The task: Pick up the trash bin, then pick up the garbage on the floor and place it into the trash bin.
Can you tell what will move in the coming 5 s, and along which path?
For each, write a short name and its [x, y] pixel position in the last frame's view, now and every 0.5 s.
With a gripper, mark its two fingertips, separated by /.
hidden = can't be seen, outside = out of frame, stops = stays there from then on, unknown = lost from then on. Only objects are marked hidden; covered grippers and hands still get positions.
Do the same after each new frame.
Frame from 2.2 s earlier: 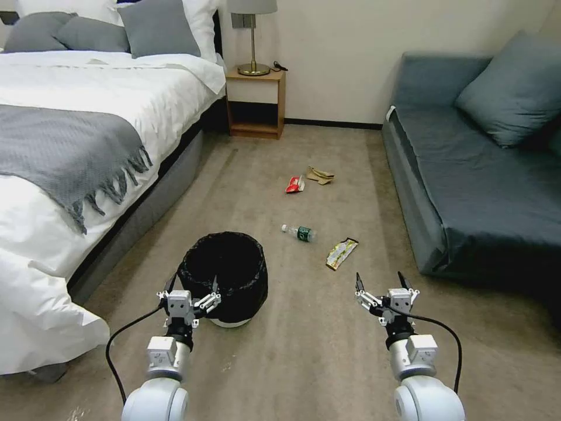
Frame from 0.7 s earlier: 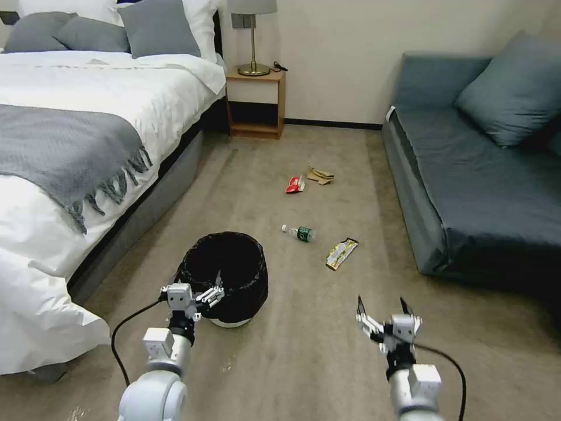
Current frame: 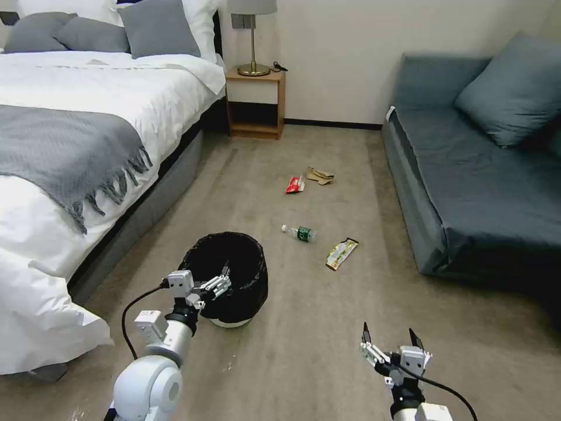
robot's left gripper: [193, 266]/[229, 264] [186, 267]/[221, 264] [148, 265]/[185, 256] [137, 263]/[175, 255] [135, 244]/[171, 236] [154, 257]/[185, 249] [169, 265]/[199, 256] [176, 274]/[204, 264] [184, 274]/[202, 267] [188, 274]/[191, 273] [181, 266]/[182, 265]
robot's right gripper: [411, 334]/[366, 328] [410, 332]/[366, 325] [408, 331]/[365, 324] [414, 327]/[371, 319] [415, 327]/[371, 320] [420, 328]/[376, 320] [425, 325]/[380, 317] [425, 324]/[380, 316] [423, 324]/[379, 315] [420, 325]/[376, 317] [417, 326]/[373, 319]

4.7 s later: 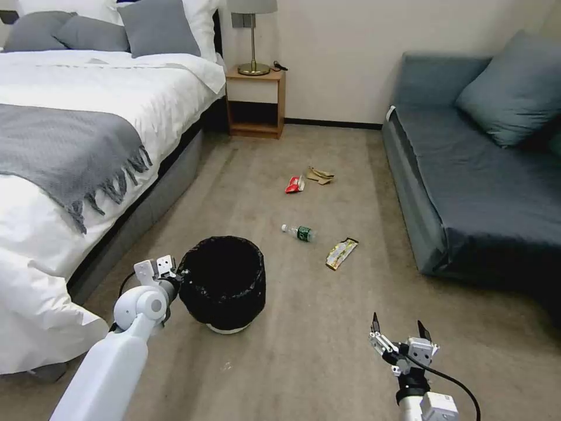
trash bin with black liner: [222, 284] [208, 278] [194, 282] [180, 286] [173, 287] [174, 288] [176, 288] [179, 288] [182, 288] [184, 288] [187, 288]
plastic bottle with green label: [300, 233] [300, 233] [300, 233] [300, 233] [300, 233] [300, 239] [300, 245] [301, 252] [301, 258] [301, 265] [301, 271]
yellow and silver snack wrapper: [342, 253] [342, 253] [342, 253] [342, 253] [342, 253] [343, 260] [344, 267] [346, 275] [347, 283] [349, 291] [350, 298]
robot's left gripper: [188, 273]/[189, 272] [173, 263]/[174, 262] [145, 262]/[147, 262] [138, 271]/[140, 271] [129, 271]/[131, 271] [136, 266]/[138, 266] [141, 269]/[143, 269] [143, 269]/[145, 269] [146, 268]/[148, 268] stops
robot's right gripper: [419, 326]/[375, 317] [409, 327]/[367, 320] [399, 326]/[358, 319] [396, 323]/[356, 316] [391, 321]/[352, 315] [396, 322]/[356, 316] [395, 324]/[355, 317] [394, 326]/[355, 319] [392, 329]/[353, 322] stops

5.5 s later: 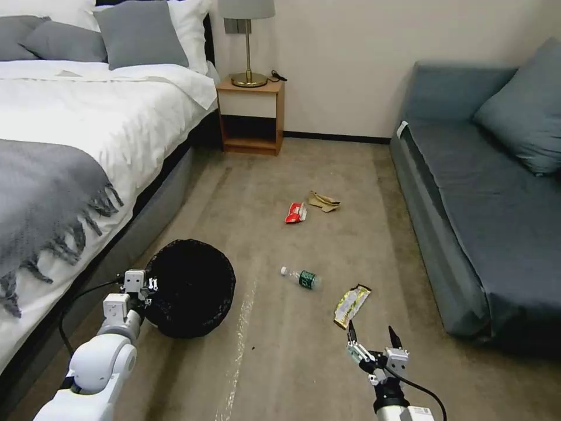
trash bin with black liner: [189, 289] [191, 288] [195, 289] [197, 290] [199, 291] [200, 292] [203, 294] [202, 296] [203, 299] [206, 301] [209, 303]
plastic bottle with green label: [302, 278] [303, 295] [306, 315] [307, 331] [309, 346] [310, 359] stops
yellow and silver snack wrapper: [352, 306] [356, 326] [362, 349] [366, 366] [371, 384] [374, 397] stops
robot's left gripper: [151, 271]/[153, 271] [155, 269]/[156, 269] [160, 271]/[161, 271] [161, 273]/[163, 273] [164, 273]/[165, 273] [161, 277]/[163, 277] [168, 277]/[169, 277] [168, 280]/[170, 280] [164, 273]/[166, 273] [166, 276]/[168, 276] [171, 280]/[172, 280]
robot's right gripper: [390, 331]/[351, 325] [389, 331]/[351, 325] [389, 334]/[351, 327] [387, 334]/[350, 328] [387, 333]/[350, 328] [383, 325]/[347, 326] [361, 312]/[331, 326] [351, 313]/[327, 335] [343, 321]/[324, 347] [332, 331]/[318, 361] [325, 345]/[314, 376]

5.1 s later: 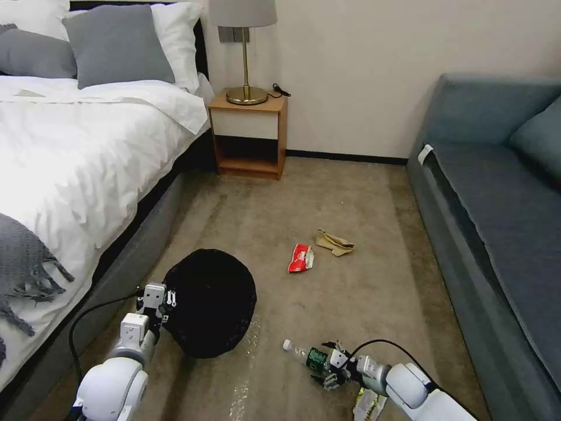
plastic bottle with green label: [310, 359] [305, 360] [313, 341] [316, 279] [281, 279] [245, 280] [209, 280] [212, 292] [214, 304] [217, 316] [218, 318]
robot's right gripper: [325, 346]/[314, 377] [316, 357]/[311, 373] [321, 344]/[318, 351] [325, 289]/[321, 295] [298, 243]/[293, 247] [238, 243]/[231, 247] [217, 292]/[210, 298] [233, 296]/[223, 304] [251, 285]/[226, 303] [303, 255]/[276, 270] [367, 299]/[340, 318]

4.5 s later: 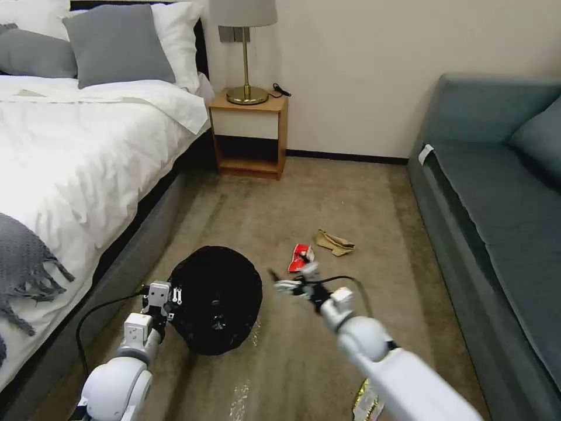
robot's left gripper: [177, 277]/[179, 277] [179, 277]/[181, 278] [181, 280]/[183, 280] [181, 281]/[183, 281] [183, 281]/[185, 281] [185, 282]/[187, 282] stops
robot's right gripper: [303, 255]/[276, 270] [367, 299]/[340, 318] [383, 348]/[357, 369] [393, 369]/[367, 390] [398, 370]/[373, 391] [394, 375]/[370, 395] [400, 373]/[376, 393] [398, 378]/[376, 398] [394, 380]/[377, 397] [397, 365]/[375, 388] [399, 355]/[377, 377]

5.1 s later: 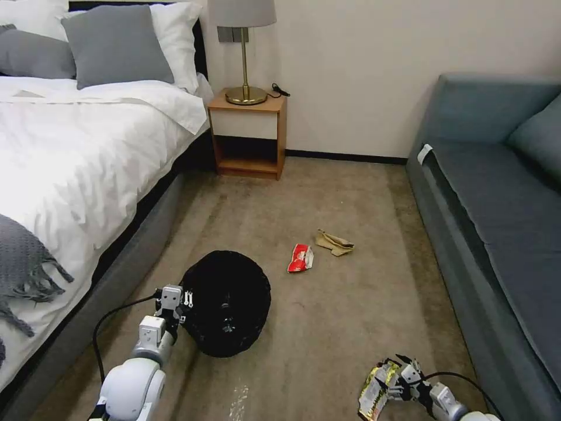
trash bin with black liner: [225, 303] [227, 303] [229, 299] [227, 294] [230, 294] [234, 296] [238, 297] [241, 297] [244, 295] [245, 293] [241, 281]
plastic bottle with green label: [228, 318] [229, 318] [230, 315] [230, 310] [232, 310] [235, 311] [239, 312] [242, 312] [244, 310] hidden hidden
yellow and silver snack wrapper: [380, 390] [380, 390] [379, 388] [376, 376] [358, 343] [337, 305] [316, 266] [262, 279] [244, 289] [247, 296] [246, 286]
robot's left gripper: [188, 281]/[190, 281] [191, 281]/[193, 281] [193, 277]/[195, 277] [192, 272]/[194, 272] [190, 273]/[191, 273] [192, 272]/[194, 273] [201, 275]/[202, 275] [205, 274]/[207, 274] [212, 273]/[213, 274] [210, 270]/[212, 271] [207, 260]/[208, 260]
robot's right gripper: [400, 357]/[378, 379] [403, 359]/[384, 381] [397, 363]/[382, 381] [392, 360]/[384, 369] [383, 362]/[383, 363] [375, 327]/[375, 327] [344, 256]/[344, 256] [280, 276]/[280, 276] [252, 288]/[252, 288] [271, 284]/[264, 287] [278, 276]/[256, 286]

